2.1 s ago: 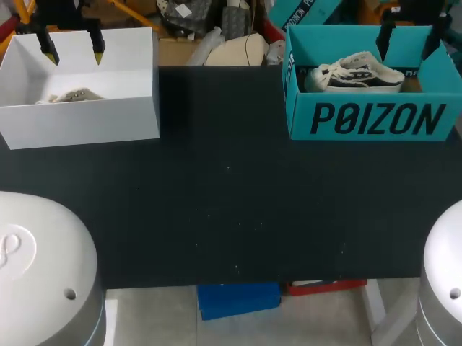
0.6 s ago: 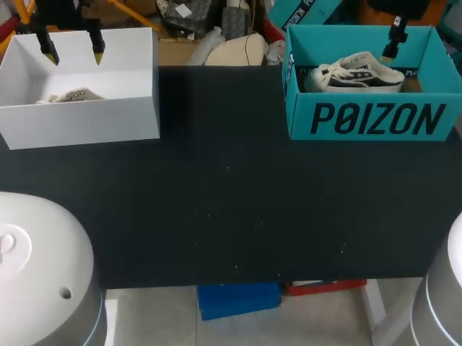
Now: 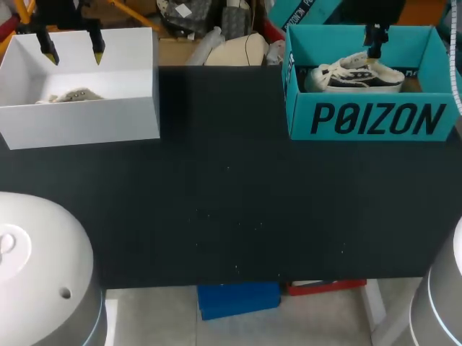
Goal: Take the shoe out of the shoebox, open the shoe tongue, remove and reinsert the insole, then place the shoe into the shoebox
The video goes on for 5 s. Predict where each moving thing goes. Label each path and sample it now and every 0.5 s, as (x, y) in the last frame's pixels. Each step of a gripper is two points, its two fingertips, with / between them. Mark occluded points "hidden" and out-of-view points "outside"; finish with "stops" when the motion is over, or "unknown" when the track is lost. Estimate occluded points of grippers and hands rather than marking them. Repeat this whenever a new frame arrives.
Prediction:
black and white canvas sneaker: (354, 75) (354, 75) (354, 75) (354, 75) (355, 77) (357, 78) (381, 60) (374, 35) (321, 29) (287, 33) (284, 35)
robot's right gripper: (368, 62)/(367, 47) (368, 71)/(369, 60) (362, 82)/(362, 74) (359, 90)/(358, 83) (358, 95)/(358, 88) (361, 90)/(361, 89) (386, 70)/(386, 70) (386, 41)/(386, 41) (325, 32)/(325, 31) (289, 45)/(289, 45) (289, 45)/(289, 44)

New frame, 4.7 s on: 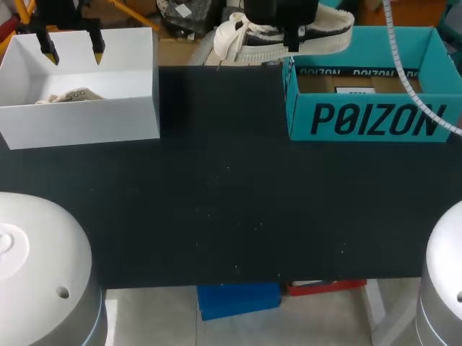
black and white canvas sneaker: (284, 35) (284, 35) (279, 42) (251, 80) (215, 129) (213, 166) (215, 175) stops
robot's right gripper: (289, 45)/(289, 44) (289, 45)/(289, 44) (289, 45)/(289, 44) (254, 92)/(254, 91) (216, 141)/(216, 140) (210, 181)/(211, 180) (214, 192)/(215, 189) (205, 169)/(207, 141) (219, 160)/(218, 125) (226, 163)/(226, 126) (239, 156)/(241, 120)

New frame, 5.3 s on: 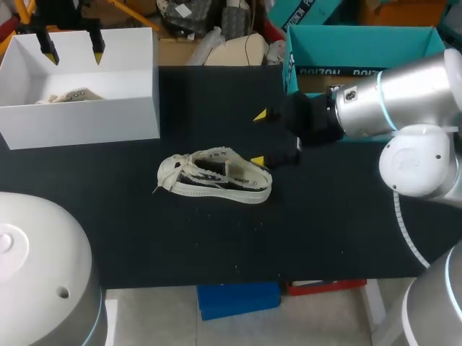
robot's left gripper: (59, 62)/(96, 62) (59, 62)/(96, 62) (59, 62)/(96, 62) (59, 62)/(96, 62) (59, 62)/(96, 62) (59, 62)/(96, 62) (59, 62)/(96, 62) (59, 62)/(96, 62) (59, 62)/(96, 62) (59, 62)/(96, 62) (82, 67)/(120, 62)
robot's right gripper: (251, 160)/(254, 125) (256, 177)/(262, 146) (260, 184)/(268, 155) (260, 189)/(269, 160) (254, 192)/(262, 166) (248, 198)/(257, 172) (247, 197)/(255, 171) (249, 195)/(254, 172) (252, 192)/(254, 169) stops

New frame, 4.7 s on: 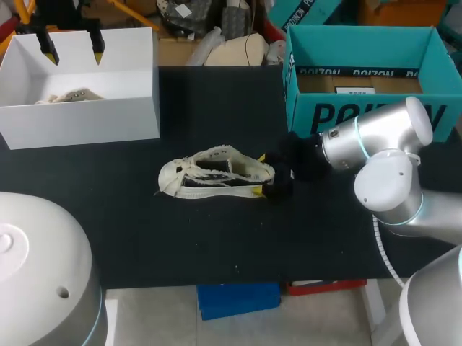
robot's left gripper: (59, 62)/(96, 62) (105, 76)/(144, 72) (125, 84)/(165, 80) (142, 83)/(182, 77) (170, 118)/(211, 120) (187, 141)/(226, 147) (197, 154)/(232, 164) (200, 162)/(233, 173) (202, 164)/(226, 174) (215, 167)/(216, 168) (216, 156)/(216, 156)

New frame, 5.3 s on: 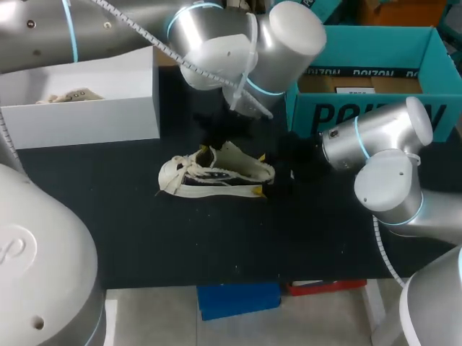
robot's left gripper: (205, 150)/(206, 150) (185, 154)/(186, 154) (159, 144)/(184, 150) (140, 154)/(176, 162) (139, 160)/(174, 169) (141, 161)/(175, 171) (151, 138)/(187, 152) (186, 134)/(197, 141) (197, 139)/(197, 140) (209, 138)/(209, 138) (215, 151)/(215, 151)

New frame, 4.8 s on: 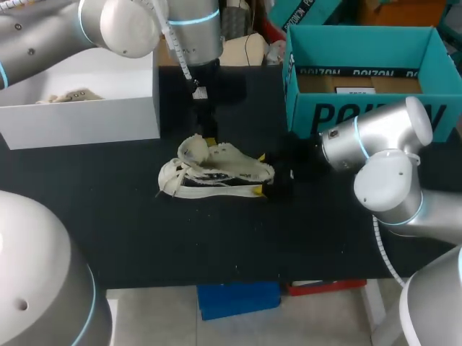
robot's left gripper: (214, 146)/(214, 146) (219, 155)/(219, 155) (221, 158)/(221, 158) (221, 163)/(221, 163) (226, 174)/(226, 174) (228, 184)/(228, 184) (228, 189)/(228, 189) (230, 191)/(230, 192) (229, 186)/(229, 192) (225, 181)/(226, 189) (223, 177)/(224, 186)

